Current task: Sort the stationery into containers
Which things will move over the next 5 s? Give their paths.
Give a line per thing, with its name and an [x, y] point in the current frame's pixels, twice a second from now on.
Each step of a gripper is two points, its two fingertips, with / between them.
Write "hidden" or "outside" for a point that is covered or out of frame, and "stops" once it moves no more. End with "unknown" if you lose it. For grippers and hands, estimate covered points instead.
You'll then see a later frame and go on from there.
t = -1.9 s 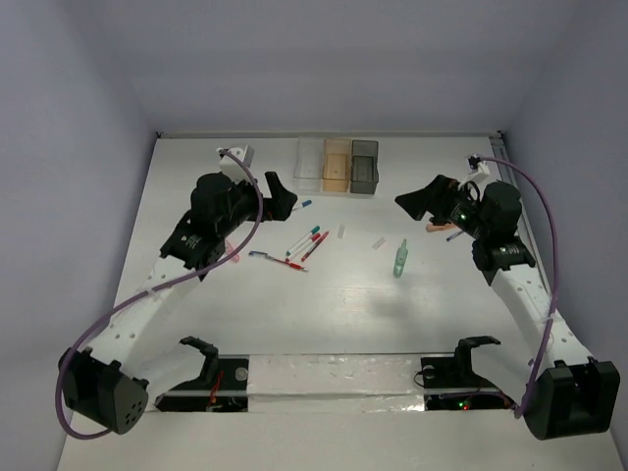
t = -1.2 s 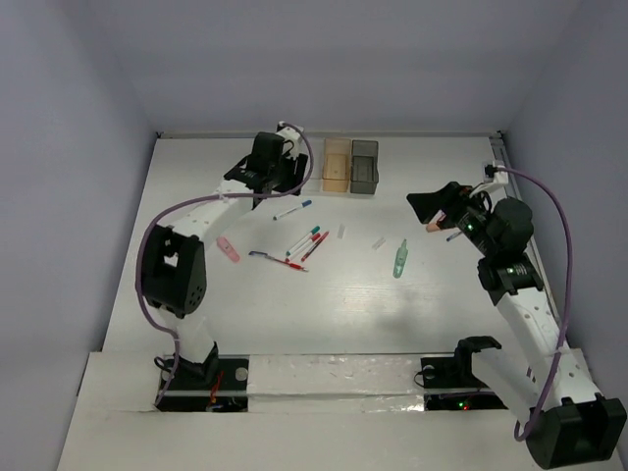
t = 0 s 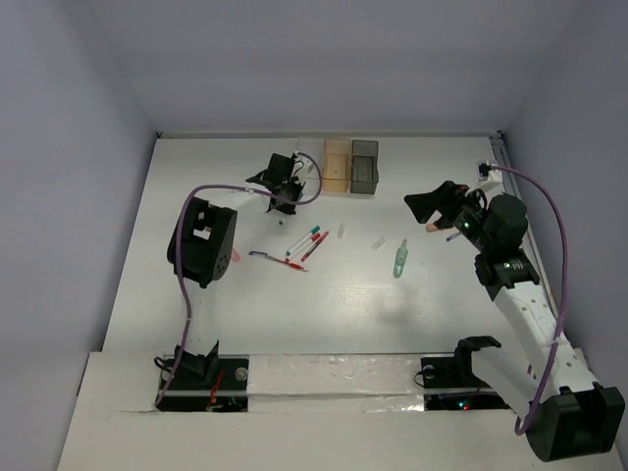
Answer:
blue-capped white marker: [289, 208] [285, 207] [299, 169] [309, 146] [308, 151] [313, 171] stops
green-capped white marker: [303, 240] [303, 240] [303, 240] [303, 240] [303, 240] [303, 240] [303, 240] [303, 240] [303, 240] [302, 236] [304, 218]
robot's left gripper: [291, 206]/[293, 207] [282, 216]/[284, 217] [303, 161]/[305, 161] [312, 142]/[314, 142] [304, 148]/[309, 148] [292, 150]/[304, 150] [288, 240]/[295, 241] [294, 241]/[300, 243] [297, 236]/[303, 238] [299, 237]/[303, 238] [300, 228]/[301, 228]
robot's right gripper: [405, 196]/[426, 196] [407, 196]/[428, 195] [400, 198]/[420, 199] [398, 199]/[418, 200] [397, 199]/[416, 200] [397, 198]/[416, 200] [398, 198]/[414, 199] stops

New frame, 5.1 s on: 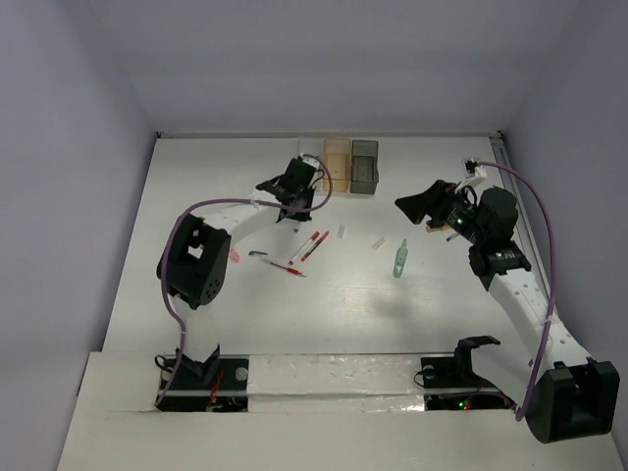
green-capped white marker: [304, 214] [320, 129] [311, 160] [312, 171] [312, 171] [312, 171] [312, 171] [312, 171] hidden [312, 171] [312, 171]
red-capped white marker: [304, 248] [304, 248] [304, 248] [304, 248] [304, 248] [304, 248] [302, 246] [302, 235] hidden [315, 146] [313, 153]
robot's left gripper: [303, 214]/[305, 214] [320, 131]/[322, 131] [305, 151]/[312, 151] [294, 192]/[304, 193] [296, 245]/[303, 246] [300, 242]/[307, 244] [300, 243]/[306, 245] [299, 232]/[302, 232] [315, 168]/[318, 168] [313, 141]/[315, 141] [309, 145]/[311, 145]

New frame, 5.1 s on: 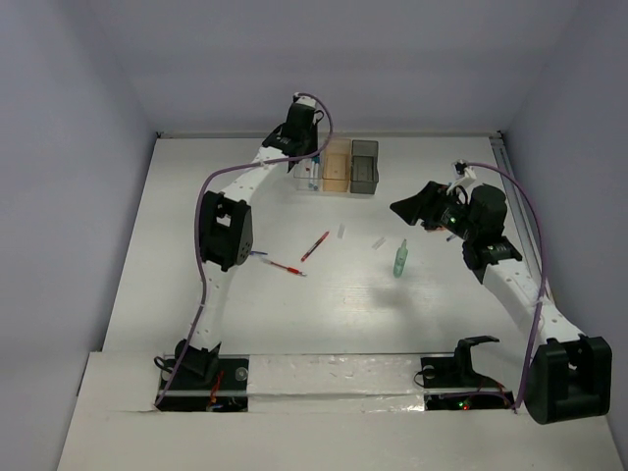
red-capped white marker: [313, 154] [307, 172] stops
pink highlighter: hidden hidden [227, 247] [227, 247] [227, 247] hidden hidden hidden [242, 205] [276, 215] [310, 225]
robot's left gripper: [308, 147]/[313, 147] [303, 138]/[318, 139] [203, 145]/[244, 146] [188, 189]/[230, 195] [196, 204]/[236, 212] [196, 205]/[236, 211] [193, 205]/[233, 209] [183, 204]/[225, 205] [214, 197]/[248, 198] [281, 210]/[301, 210] [296, 205]/[309, 205]
robot's right gripper: [390, 205]/[405, 206] [383, 209]/[398, 209] [319, 234]/[334, 225] [228, 244]/[248, 228] [224, 252]/[243, 235] [227, 261]/[242, 245] [234, 256]/[240, 250] [229, 253]/[233, 250] [263, 221]/[268, 218] [315, 232]/[320, 229] [316, 236]/[321, 233]

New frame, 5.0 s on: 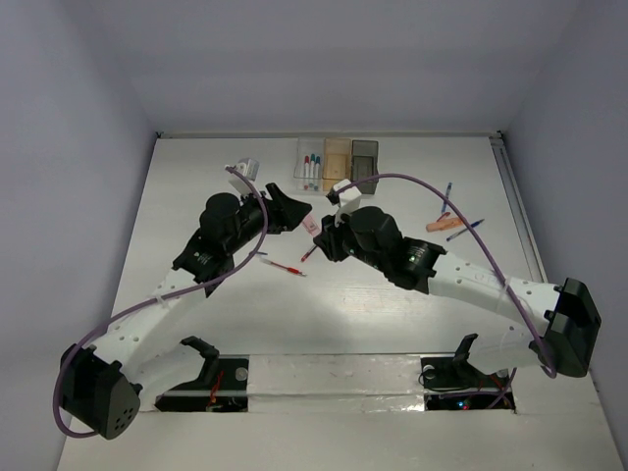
pink highlighter: [310, 225] [311, 224] [311, 223] [316, 225] [322, 226] [323, 229] [321, 234] [322, 229] [324, 220] [320, 213] [312, 208]
robot's left gripper: [296, 205]/[309, 205] [297, 207]/[308, 207] [303, 205]/[308, 204] [307, 208]/[309, 209] [291, 203]/[306, 207] [286, 217]/[303, 221] [300, 212]/[319, 216] [311, 212]/[328, 217] [285, 203]/[306, 209] [288, 221]/[306, 229] [296, 210]/[312, 221]
robot's right gripper: [316, 236]/[321, 233] [317, 235]/[322, 231] [318, 236]/[323, 233] [321, 244]/[326, 241] [334, 245]/[339, 242] [332, 242]/[338, 239] [328, 246]/[332, 243] [328, 251]/[333, 248] [337, 247]/[342, 244] [333, 224]/[338, 222] [329, 227]/[334, 225]

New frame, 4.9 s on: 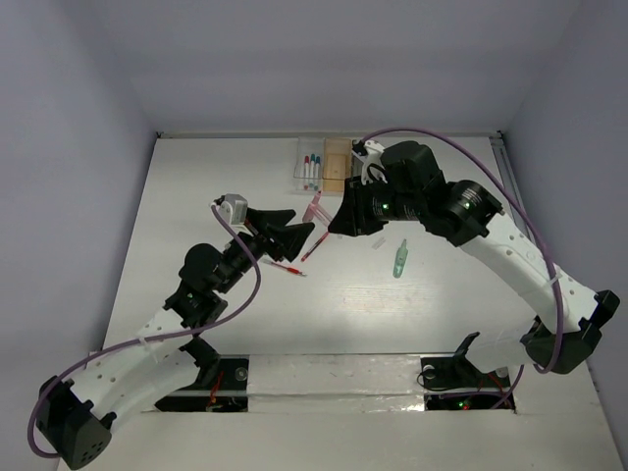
pink highlighter: [312, 208] [311, 209] [311, 210] [311, 211] [309, 216] [307, 221] [308, 222] [309, 224] [309, 225] [315, 221] [321, 225]
robot's left gripper: [295, 211]/[311, 221] [304, 215]/[316, 223] [309, 218]/[316, 223] [309, 219]/[312, 221] [304, 224]/[308, 226] [305, 231]/[308, 234] [304, 236]/[307, 239] [303, 237]/[306, 240] [305, 235]/[308, 237] [311, 229]/[314, 231] [317, 232]/[321, 235]
robot's right gripper: [330, 226]/[335, 225] [328, 228]/[333, 227] [330, 228]/[335, 226] [329, 229]/[334, 227] [333, 220]/[338, 218] [331, 201]/[336, 199] [324, 189]/[329, 187] [314, 195]/[319, 193] [312, 205]/[316, 203] [316, 201]/[320, 200] [320, 210]/[325, 209]

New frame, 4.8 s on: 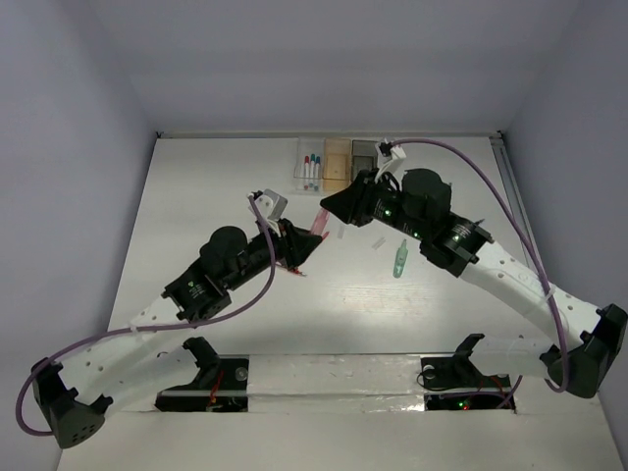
pink highlighter: [320, 223] [323, 229] [322, 215] [321, 205] [326, 190] [344, 155] [352, 158] [360, 161] [349, 161] [332, 172] [332, 172]
robot's left gripper: [316, 231]/[319, 233] [321, 234]/[324, 236] [327, 232]/[330, 234] [324, 223]/[327, 225] [314, 223]/[322, 228] [268, 224]/[299, 237] [247, 221]/[285, 232] [237, 216]/[274, 224] [239, 216]/[275, 224] [241, 216]/[277, 225] [241, 217]/[276, 229]
robot's right gripper: [320, 205]/[325, 204] [322, 212]/[326, 211] [322, 204]/[327, 203] [315, 219]/[321, 215] [312, 210]/[314, 208] [337, 164]/[340, 164] [357, 158]/[361, 159] [357, 165]/[360, 166] [343, 164]/[348, 165] [345, 164]/[361, 167] [391, 236]/[414, 243]

